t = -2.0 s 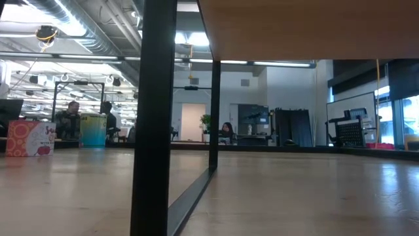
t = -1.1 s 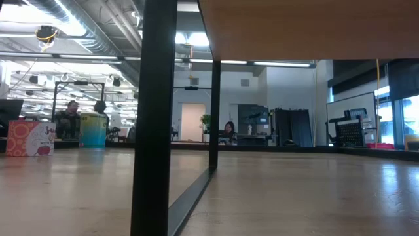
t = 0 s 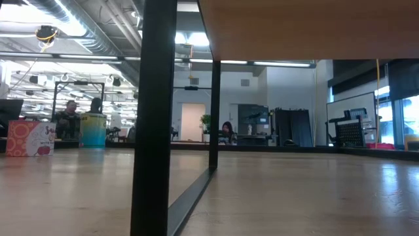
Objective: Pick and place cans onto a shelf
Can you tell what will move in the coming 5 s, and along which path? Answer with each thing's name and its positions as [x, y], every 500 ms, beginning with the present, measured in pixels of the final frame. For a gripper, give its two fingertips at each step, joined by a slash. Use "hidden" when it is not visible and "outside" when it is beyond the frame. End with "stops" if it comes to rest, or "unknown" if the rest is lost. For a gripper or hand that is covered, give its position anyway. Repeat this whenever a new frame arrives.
wooden shelf with black frame: [274, 92] [274, 92] [276, 91] [277, 91] [283, 88] [292, 87] stops
black robot gripper: outside outside outside outside outside outside outside outside outside [33, 39]/[44, 40] [40, 90]/[51, 93]

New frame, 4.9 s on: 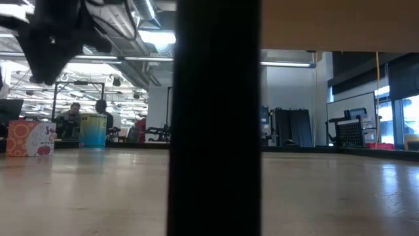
red and white carton: [30, 138] [30, 138] [30, 138] [26, 138] [24, 138] [65, 107] [140, 21] hidden hidden hidden hidden
wooden shelf with black frame: [293, 87] [293, 87] [293, 87] [293, 87] [293, 87] [293, 87] [289, 87] [286, 87] [283, 87] [282, 87] [275, 86]
black robot gripper: [39, 83]/[50, 85] [48, 118]/[56, 122] [49, 119]/[57, 123] [39, 124]/[47, 128] [31, 127]/[39, 132] [68, 92]/[73, 97] outside outside outside outside outside

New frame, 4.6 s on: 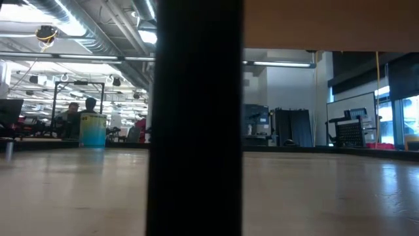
wooden shelf with black frame: [282, 87] [273, 86] [265, 86] stops

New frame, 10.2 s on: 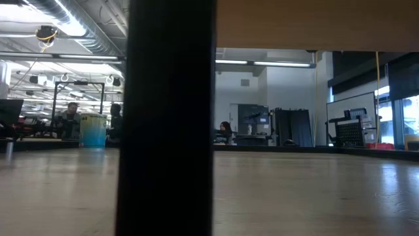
yellow and blue can: [93, 130] [93, 130] [93, 130] [93, 130] [93, 130] [93, 130] [93, 130] [93, 130] [92, 130] [90, 128] [97, 107]
black robot gripper: outside outside outside outside outside [107, 73]/[114, 73] [103, 88]/[110, 88] [98, 107]/[106, 107] [95, 118]/[103, 118] [97, 115]/[102, 115] [104, 90]/[109, 91]

